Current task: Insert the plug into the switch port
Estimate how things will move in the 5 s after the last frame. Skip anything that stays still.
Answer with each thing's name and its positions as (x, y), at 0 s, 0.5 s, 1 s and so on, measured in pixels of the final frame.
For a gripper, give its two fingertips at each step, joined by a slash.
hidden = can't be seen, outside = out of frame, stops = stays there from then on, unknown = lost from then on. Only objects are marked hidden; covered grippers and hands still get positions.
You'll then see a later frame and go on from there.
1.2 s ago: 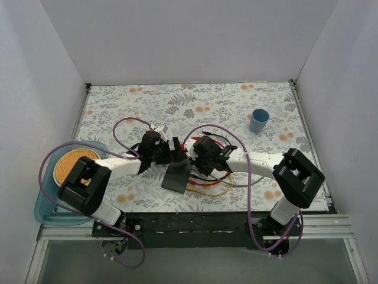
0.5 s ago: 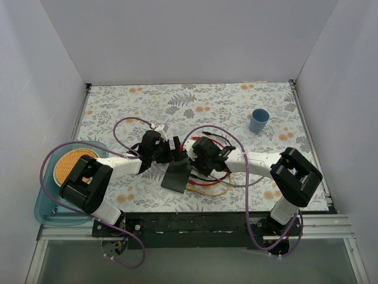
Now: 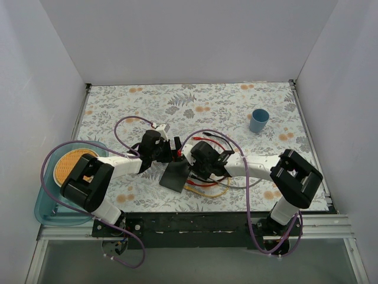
black network switch: (175, 175) (175, 175) (175, 175) (175, 175) (174, 175) (172, 177) (172, 178) (170, 177) (169, 176) stops
yellow cable: (210, 181) (210, 181) (210, 181) (210, 181) (207, 185) (206, 186) (206, 186) (205, 185) (204, 184) stops
robot's left gripper: (173, 157)/(188, 156) (173, 156)/(189, 156) (174, 156)/(189, 155) (175, 156)/(189, 156) (175, 156)/(189, 157) (172, 158)/(186, 158) (171, 160)/(181, 159) (169, 159)/(179, 159) stops
robot's right gripper: (199, 173)/(199, 173) (199, 171)/(199, 171) (199, 173)/(199, 173) (199, 173)/(199, 173) (196, 174)/(196, 174) (194, 174)/(194, 174) (193, 175)/(193, 175) (192, 174)/(192, 174) (190, 172)/(190, 172) (188, 171)/(188, 171) (187, 171)/(187, 171)

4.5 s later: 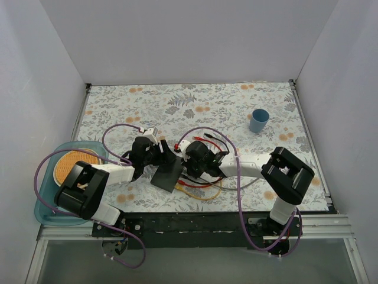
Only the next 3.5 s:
black network switch: (167, 175) (167, 174) (167, 174) (172, 177) (175, 179) (182, 171) (184, 168) (184, 167)
red cable: (207, 163) (207, 162) (207, 162) (208, 167) (208, 167) (199, 150) (196, 144) (196, 144)
yellow cable: (203, 183) (202, 182) (201, 182) (205, 186) (207, 185) (205, 162) (204, 153) (204, 153)
black cable: (210, 159) (210, 159) (210, 159) (212, 163) (212, 162) (202, 145) (198, 138) (198, 138)
gray cable with plug: (230, 181) (230, 181) (230, 181) (233, 185) (235, 182) (237, 156) (236, 146) (236, 146)
robot's left gripper: (167, 158)/(177, 157) (167, 157)/(178, 156) (168, 157)/(179, 156) (173, 160)/(184, 159) (174, 163)/(185, 162) (167, 162)/(184, 159) (164, 142)/(183, 139) (153, 136)/(172, 133)
robot's right gripper: (188, 171)/(188, 171) (187, 171)/(187, 171) (188, 171)/(188, 171) (192, 174)/(192, 174) (195, 177)/(195, 177) (189, 153)/(193, 150) (190, 138)/(206, 131) (219, 140)/(239, 133)

